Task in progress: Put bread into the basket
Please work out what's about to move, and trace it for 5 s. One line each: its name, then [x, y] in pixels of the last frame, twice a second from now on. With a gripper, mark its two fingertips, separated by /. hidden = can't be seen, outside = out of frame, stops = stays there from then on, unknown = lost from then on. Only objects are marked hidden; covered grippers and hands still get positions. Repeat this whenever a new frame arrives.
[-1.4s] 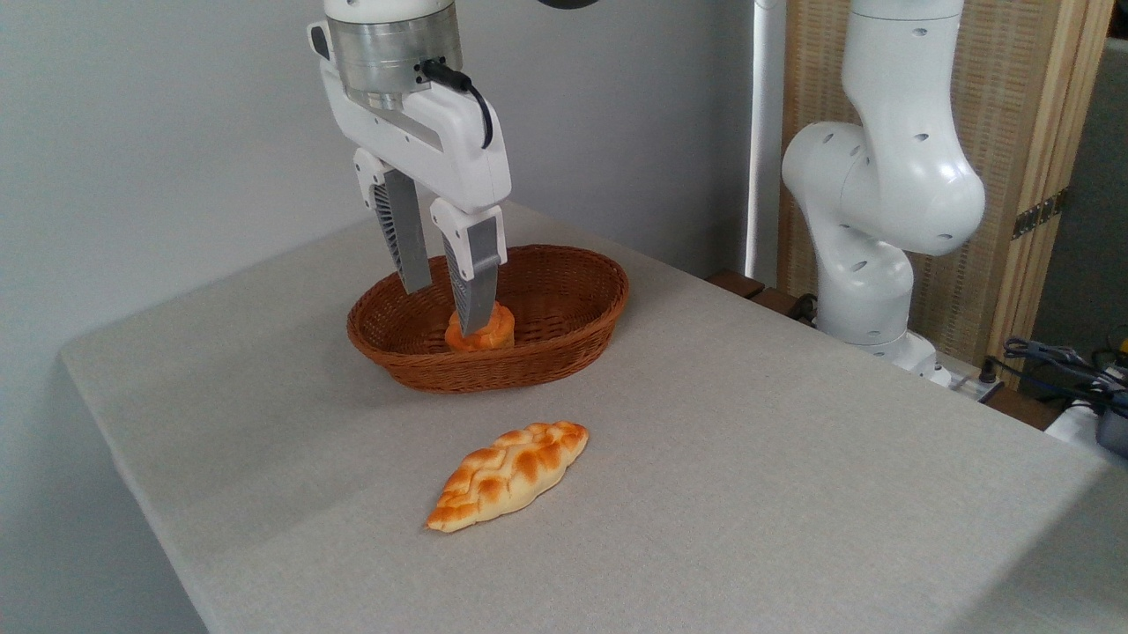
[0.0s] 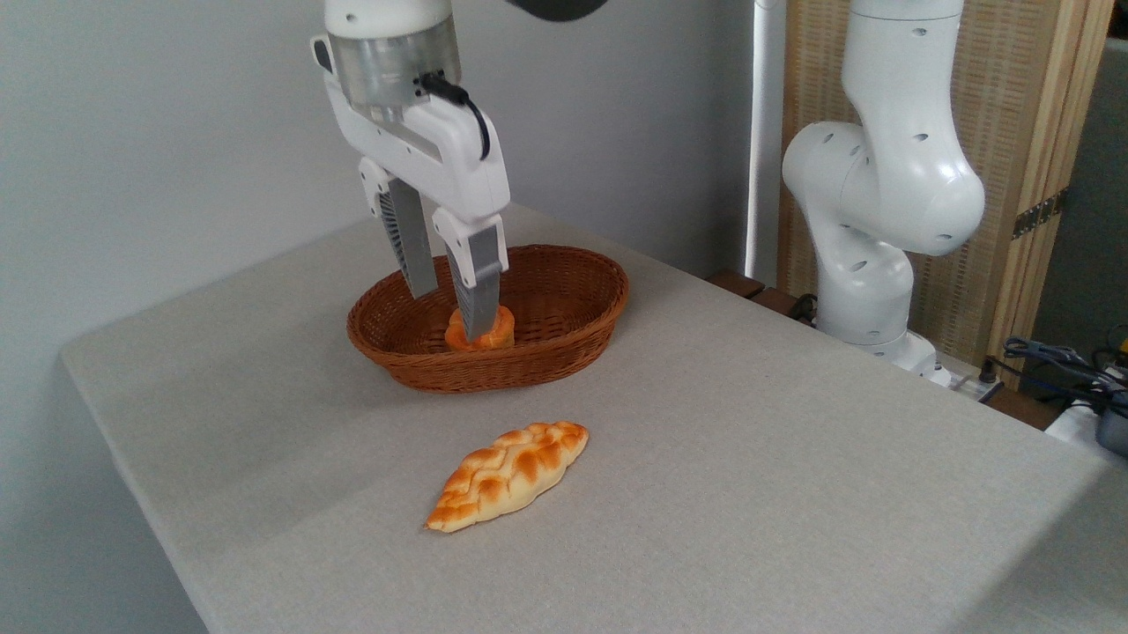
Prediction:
long braided golden bread: [508, 475] [508, 475] [508, 475] [508, 475] [504, 474] [493, 425] [474, 328] [511, 286] [525, 305] stops
robot gripper: [421, 294]/[476, 338] [444, 345]/[498, 390] [467, 396]/[519, 443] [490, 447]/[541, 495] [494, 453]/[532, 489] [486, 407]/[516, 437] [469, 310]/[495, 338] [508, 274]/[527, 297] [511, 279]/[533, 305] [466, 251]/[499, 288] [454, 262]/[494, 300]

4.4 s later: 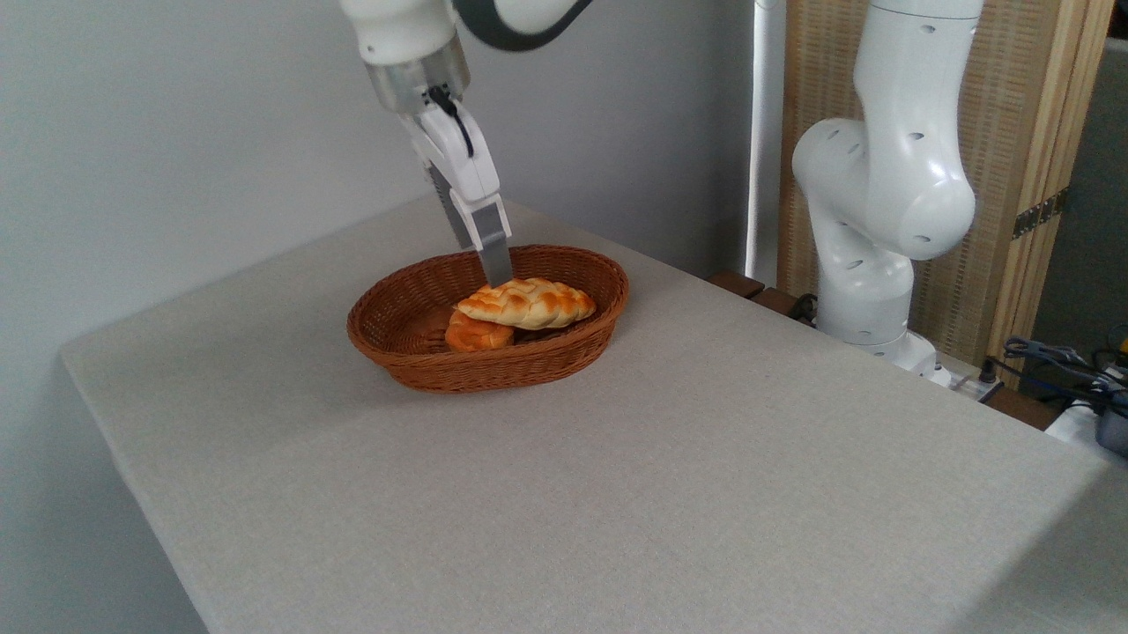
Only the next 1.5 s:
robot gripper: [469, 248]/[500, 285] [456, 259]/[495, 298] [444, 271]/[490, 310] [432, 282]/[485, 322]

